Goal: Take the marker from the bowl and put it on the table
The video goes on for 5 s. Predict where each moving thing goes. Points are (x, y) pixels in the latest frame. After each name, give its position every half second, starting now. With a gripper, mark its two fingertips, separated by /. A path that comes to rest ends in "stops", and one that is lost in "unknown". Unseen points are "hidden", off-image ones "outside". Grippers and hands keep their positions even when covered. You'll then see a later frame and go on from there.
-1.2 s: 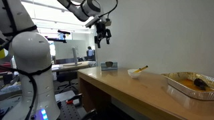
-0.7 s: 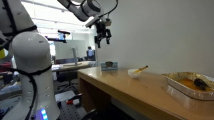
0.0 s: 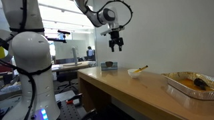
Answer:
yellow marker with black ends: (140, 70) (140, 70) (140, 70) (140, 70) (140, 70) (140, 70) (139, 68) (137, 65) (126, 63) (122, 68) (119, 73)
gripper: (120, 51)/(113, 52) (130, 59)/(124, 58) (135, 66)/(129, 63) (137, 70)/(132, 67) (137, 73)/(132, 70) (135, 75)/(132, 73) (135, 74)/(133, 73) (134, 69)/(133, 69) (123, 65)/(122, 65) (120, 71)/(118, 71) (119, 73)/(117, 73)

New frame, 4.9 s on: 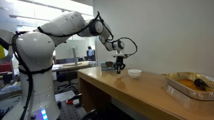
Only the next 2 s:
gripper: (120, 74)/(118, 73) (121, 70)/(115, 70) (127, 54)/(119, 55) (124, 49)/(116, 51) (120, 47)/(112, 48)

